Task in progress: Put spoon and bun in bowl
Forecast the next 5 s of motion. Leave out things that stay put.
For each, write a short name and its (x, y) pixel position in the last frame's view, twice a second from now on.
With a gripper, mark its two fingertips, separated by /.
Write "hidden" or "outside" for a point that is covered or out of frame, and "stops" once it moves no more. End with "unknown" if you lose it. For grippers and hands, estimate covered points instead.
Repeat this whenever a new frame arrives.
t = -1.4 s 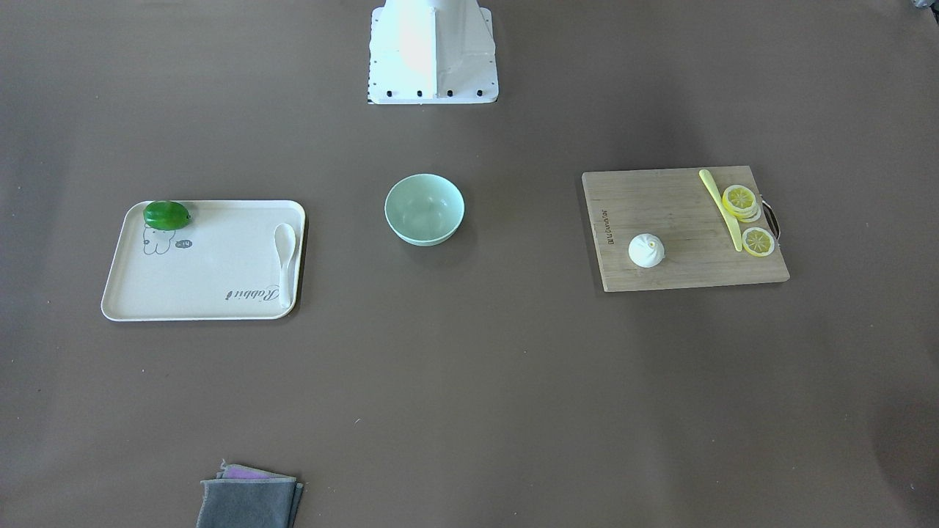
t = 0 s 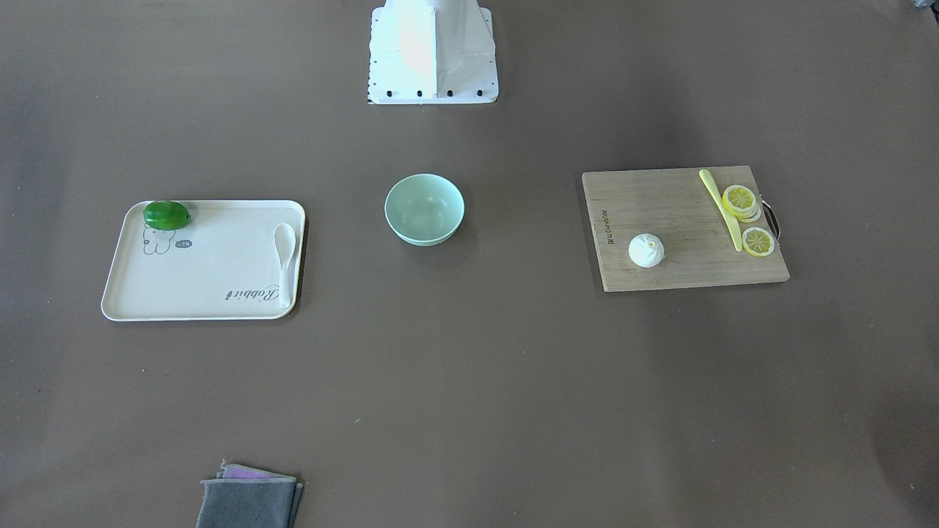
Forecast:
robot's left gripper: outside outside outside outside/(931, 210) outside/(881, 248) (918, 290)/(857, 276) (914, 294)/(852, 278) (913, 300)/(851, 284) stops
robot's right gripper: outside outside outside outside (79, 236)/(13, 256) (190, 252)/(130, 264) (265, 264)/(211, 271) (293, 278)/(245, 283) (289, 280)/(266, 282) (292, 277)/(274, 279) (292, 276)/(277, 278)

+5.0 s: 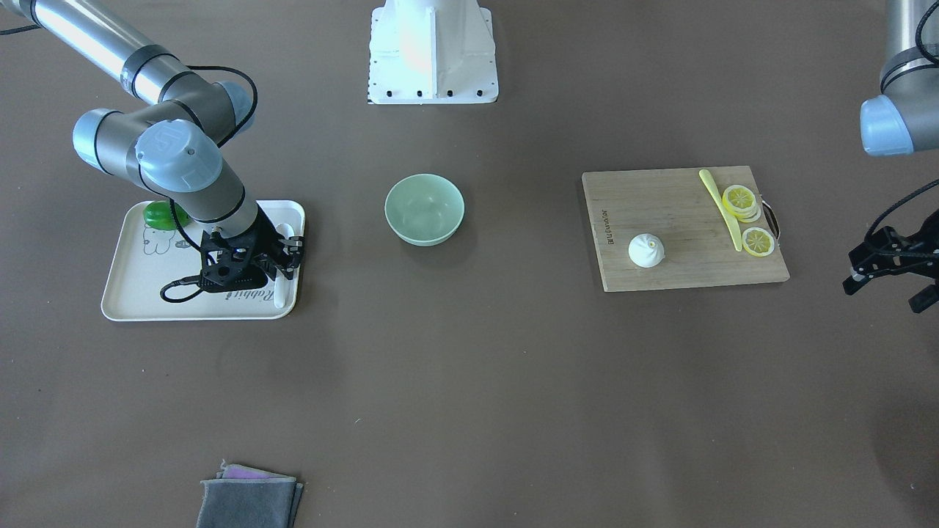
white spoon: (282, 261) (291, 259) (300, 257) (334, 243) (369, 226) (383, 217) (395, 216) (406, 222) (417, 229) stops
white bun: (646, 249) (646, 249) (646, 249) (644, 249) (640, 248) (633, 243) (608, 235) (571, 224) (534, 214) (473, 205) (435, 203)
robot's left gripper: (911, 307)/(849, 290) (878, 312)/(818, 295) (744, 291)/(693, 275) (682, 260)/(635, 247) (655, 250)/(619, 240) (645, 246)/(635, 243) (610, 237)/(602, 235) (584, 233)/(578, 232) (549, 220)/(543, 218) (473, 200)/(467, 199) (444, 203)/(439, 202)
robot's right gripper: (292, 276)/(277, 278) (282, 276)/(273, 277) (296, 273)/(286, 275) (350, 258)/(340, 259) (376, 239)/(367, 240) (390, 231)/(380, 232) (411, 220)/(402, 222) (422, 216)/(413, 218) (424, 218)/(384, 225) (363, 237)/(307, 247) (306, 251)/(248, 263)

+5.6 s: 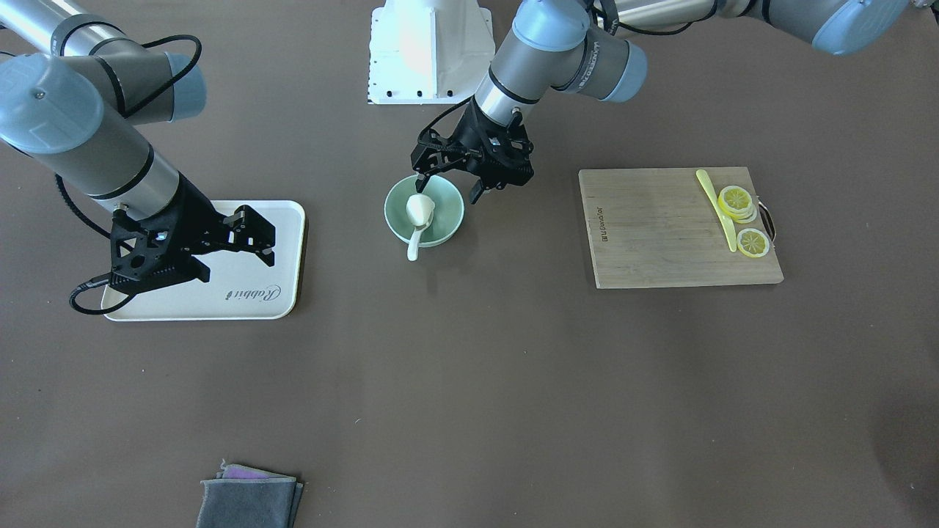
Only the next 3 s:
white bun: (420, 208) (439, 204) stops
robot's left gripper: (469, 202)/(423, 192) (526, 230)/(473, 221) (722, 276)/(657, 274) outside/(900, 257) outside outside outside
robot's right gripper: (270, 261)/(211, 276) (173, 283)/(108, 303) (55, 288)/outside outside outside outside outside

